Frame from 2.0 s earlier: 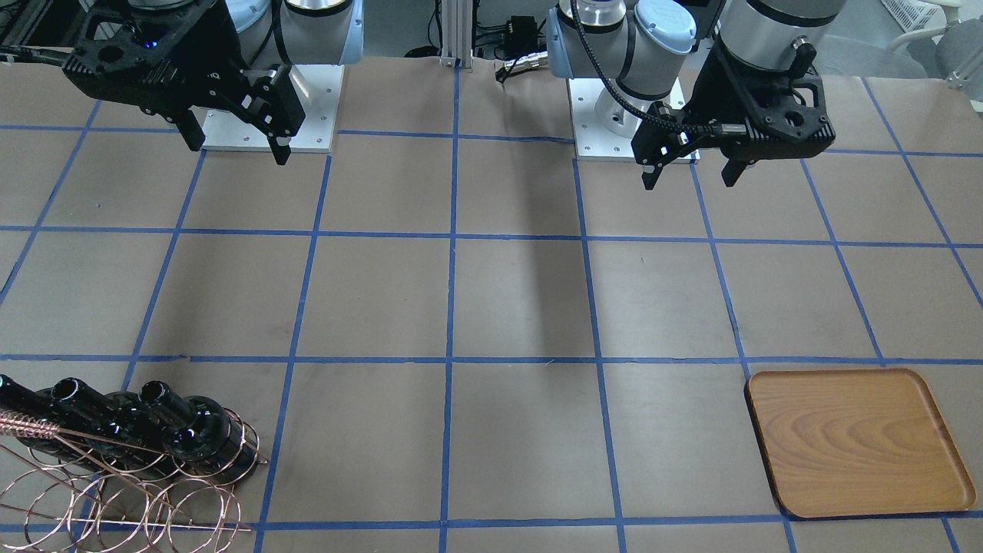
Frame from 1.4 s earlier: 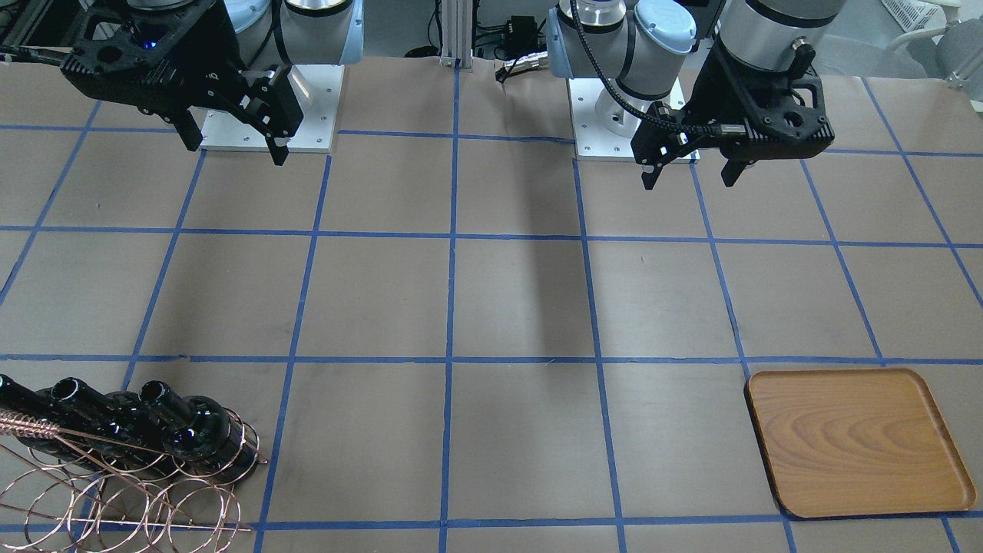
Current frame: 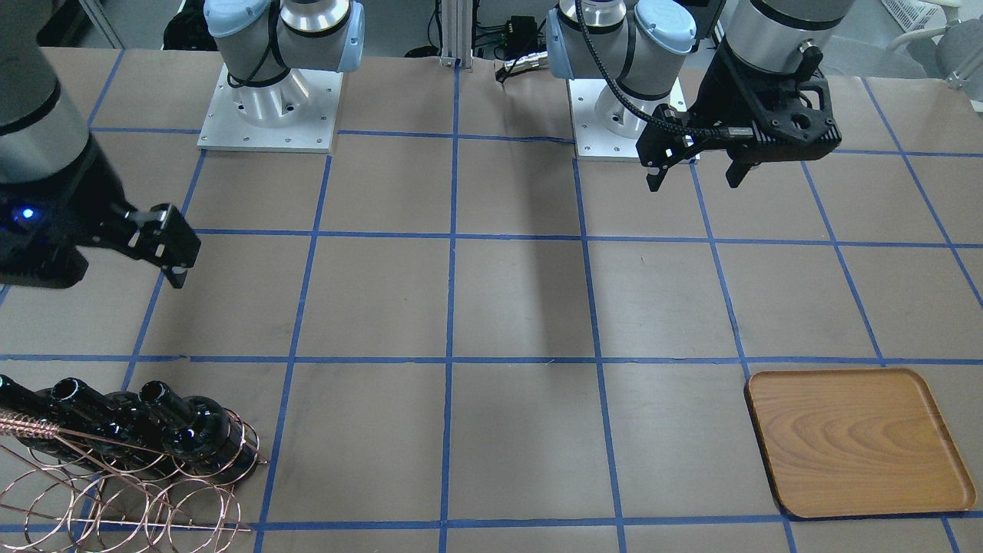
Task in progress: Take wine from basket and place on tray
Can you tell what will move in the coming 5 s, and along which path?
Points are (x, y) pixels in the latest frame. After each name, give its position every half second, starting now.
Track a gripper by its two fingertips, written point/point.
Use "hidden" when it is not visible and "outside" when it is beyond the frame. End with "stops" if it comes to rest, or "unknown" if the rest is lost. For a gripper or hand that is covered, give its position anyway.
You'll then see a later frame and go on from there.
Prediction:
dark wine bottle: (123, 424) (123, 424) (123, 424) (123, 424) (123, 424) (118, 420) (173, 373) (231, 324) (290, 280) (379, 271) (469, 261)
robot's left gripper: (727, 183)/(654, 187) (728, 183)/(655, 188) (727, 184)/(654, 188) (727, 185)/(654, 189) (728, 184)/(655, 188) (728, 184)/(655, 189) (728, 185)/(655, 189) (730, 186)/(657, 190) (745, 198)/(670, 202) (842, 211)/(766, 211) (879, 211)/(801, 208)
robot's right gripper: (165, 288)/(71, 280) (108, 368)/(13, 365) (121, 394)/(38, 394) (121, 405)/(50, 406) (92, 407)/(61, 407) (82, 401)/(50, 400) (53, 347)/(18, 346) (105, 253)/(72, 250) (298, 239)/(271, 234) (441, 230)/(418, 224) (542, 219)/(522, 213)

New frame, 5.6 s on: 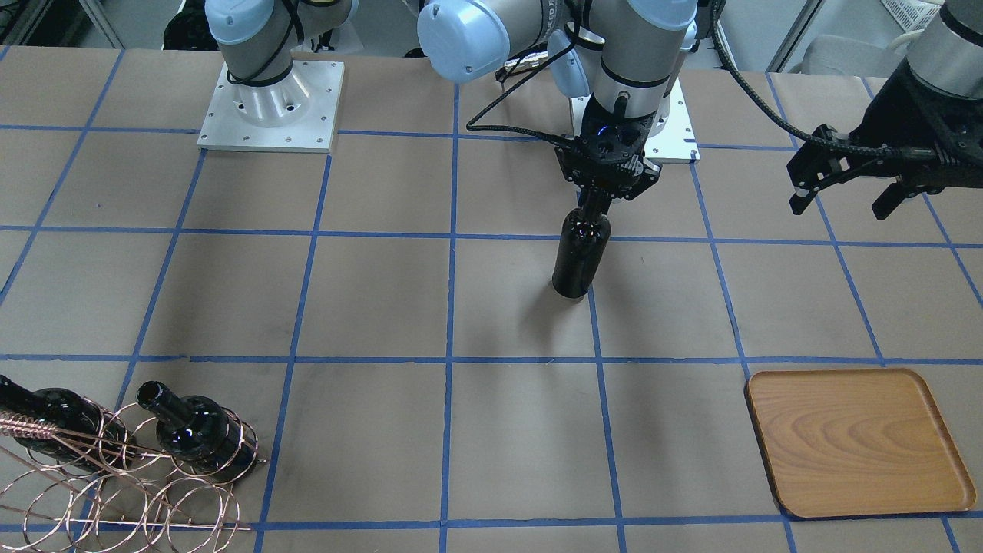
dark wine bottle: (582, 249) (583, 253) (583, 256) (584, 258) (584, 258) (584, 258) (584, 258) (584, 258) (584, 258) (584, 258) (600, 266)
robot's left gripper: (875, 214)/(798, 210) (876, 216)/(799, 212) (875, 215)/(798, 211) (868, 220)/(792, 215) (862, 218)/(786, 213) (785, 207)/(710, 202) (669, 199)/(599, 191) (639, 221)/(574, 212) (632, 232)/(572, 223) (622, 225)/(578, 218) (612, 225)/(590, 221)
robot's right gripper: (601, 211)/(580, 204) (603, 214)/(582, 207) (603, 217)/(582, 210) (620, 220)/(571, 203) (571, 210)/(503, 196) (417, 201)/(336, 192) (289, 137)/(202, 132) (278, 127)/(191, 121) stops

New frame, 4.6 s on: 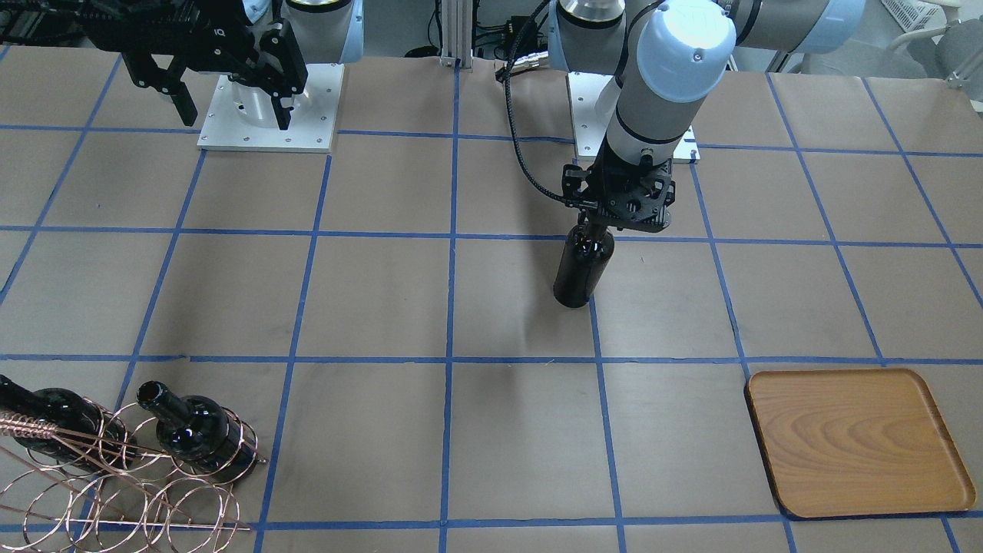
dark wine bottle: (584, 258) (606, 269) (632, 282) (793, 346) (855, 381) (906, 413) (909, 427) (908, 439) stops
robot's left gripper: (620, 225)/(581, 218) (615, 225)/(593, 221) (694, 248)/(669, 244) (846, 304)/(817, 299) (955, 356)/(926, 351) (980, 386)/(952, 381) (976, 391)/(949, 386) outside/(942, 370) outside/(916, 305) (884, 261)/(801, 255) (776, 232)/(694, 228)

